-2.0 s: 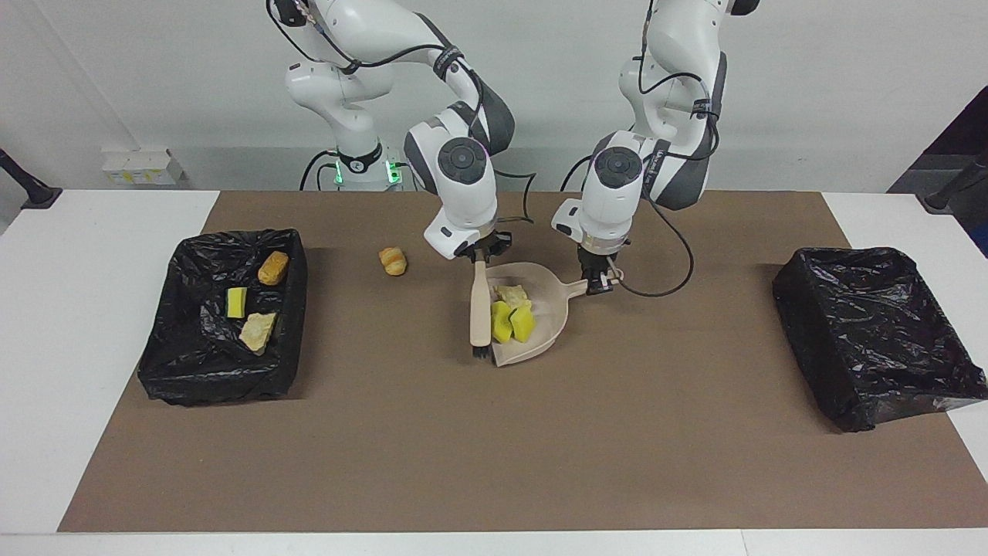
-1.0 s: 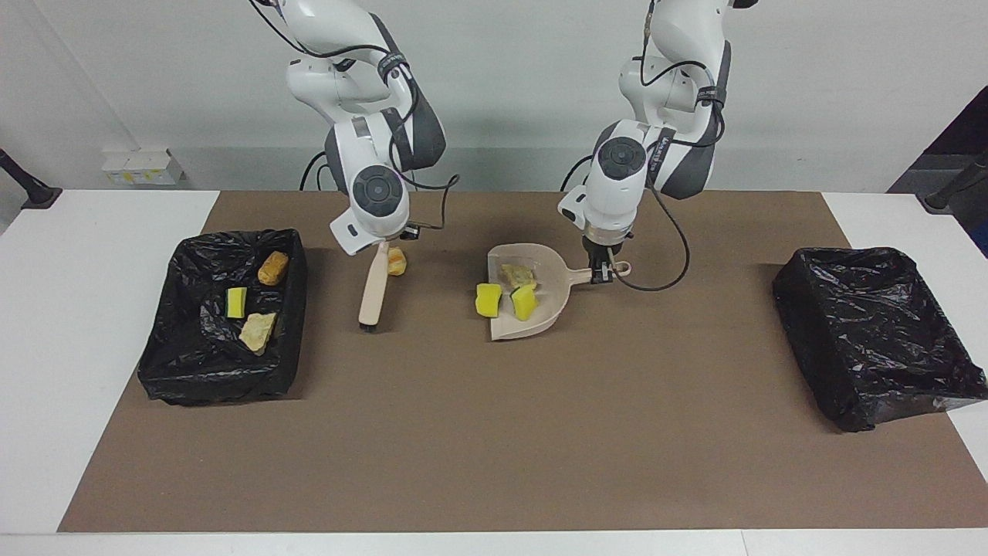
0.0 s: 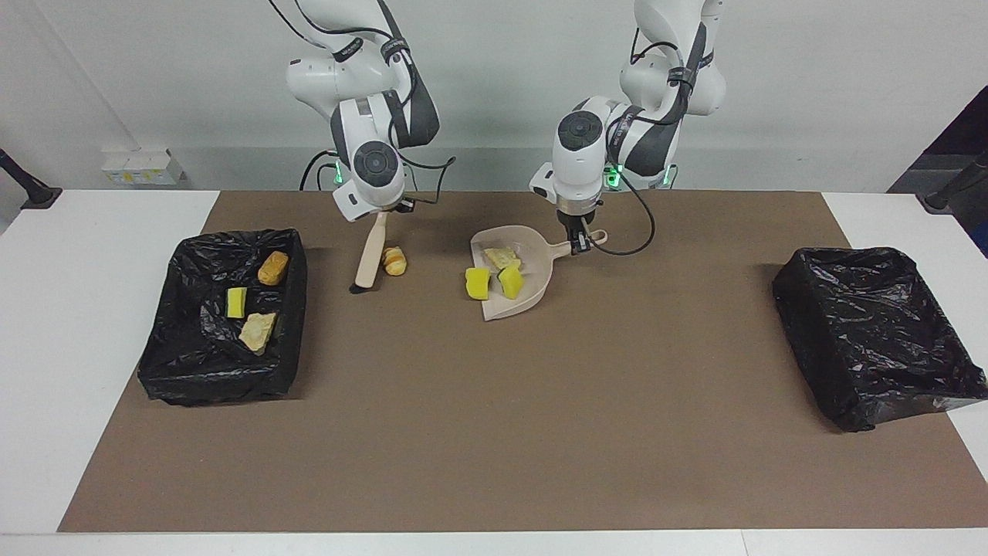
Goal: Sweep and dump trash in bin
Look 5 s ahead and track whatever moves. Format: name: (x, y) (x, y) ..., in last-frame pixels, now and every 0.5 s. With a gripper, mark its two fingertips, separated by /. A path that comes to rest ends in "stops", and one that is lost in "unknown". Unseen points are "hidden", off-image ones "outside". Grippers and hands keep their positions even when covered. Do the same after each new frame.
beige hand brush: (370, 249) (410, 264) (484, 266) (507, 260) (497, 259) (496, 261) (547, 252) (550, 250) stops
beige dustpan: (519, 269) (520, 267) (534, 279) (530, 283) (559, 302) (597, 313) (662, 333) (709, 330) (779, 318) (826, 298) (900, 274)
golden bread roll: (394, 261) (427, 284) (507, 293) (514, 295) (540, 316) (579, 327) (647, 350) (692, 347) (757, 333) (802, 312) (872, 288)
yellow sponge: (477, 283) (480, 281) (535, 290) (536, 292) (566, 313) (607, 324) (676, 343) (724, 343) (792, 332) (838, 312) (909, 285)
yellow and green sponge: (511, 281) (514, 280) (554, 289) (556, 292) (587, 314) (630, 325) (705, 344) (753, 344) (823, 335) (869, 315) (940, 286)
pale bread chunk: (502, 258) (503, 256) (529, 264) (529, 267) (559, 285) (597, 295) (658, 311) (703, 309) (770, 299) (816, 282) (890, 255)
robot's left gripper: (573, 243)/(577, 254) (575, 244)/(579, 255) (586, 251)/(591, 262) (595, 262)/(600, 273) (634, 282)/(639, 294) (690, 282)/(698, 294) (728, 293)/(737, 306) (781, 296)/(790, 310) (865, 288)/(874, 302) (939, 249)/(948, 263) outside
robot's right gripper: (397, 208)/(407, 210) (437, 231)/(447, 233) (483, 229)/(493, 230) (508, 222)/(519, 222) (487, 223)/(499, 223) (506, 215)/(517, 214) (539, 212)/(549, 212) (542, 214)/(552, 213) (541, 213)/(551, 213) (528, 215)/(563, 213) (481, 235)/(522, 239)

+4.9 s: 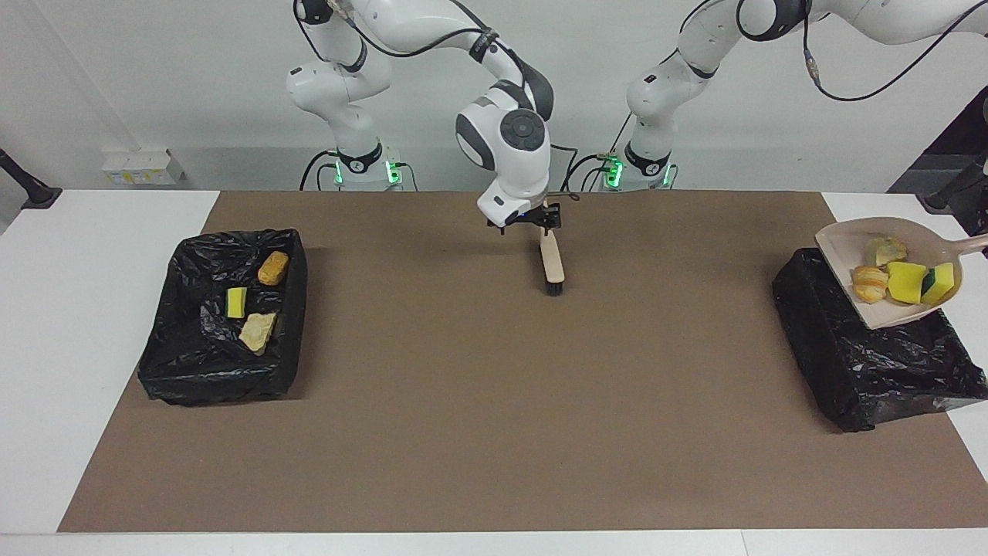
beige dustpan: (895, 270) (917, 287) (923, 295) (953, 244) (942, 247) (840, 304) (799, 329) (700, 380) (616, 399) (580, 403) (572, 402)
golden bread roll: (869, 284) (884, 304) (872, 319) (849, 323) (849, 323) hidden hidden (849, 323) stops
yellow sponge: (906, 281) (921, 299) (914, 310) (895, 305) stops
yellow and green sponge: (937, 283) (951, 298) (942, 306) (912, 306) stops
pale bread chunk: (886, 252) (904, 269) (894, 281) (862, 290) (863, 290) hidden (863, 290) stops
robot's left gripper: (986, 235)/outside outside outside outside outside (897, 233)/(915, 243) (783, 271)/(800, 276) (680, 312)/(696, 314) (593, 328)/(608, 329) (555, 337)/(579, 335) (652, 333)/(694, 325)
robot's right gripper: (504, 233)/(544, 234) (346, 234)/(391, 245) (237, 208)/(289, 218) (186, 215)/(241, 220) (190, 216)/(246, 221) (206, 216)/(263, 218) (204, 200)/(261, 203) (224, 169)/(280, 173) (229, 162)/(285, 166) (232, 164)/(287, 167) (235, 168)/(290, 169)

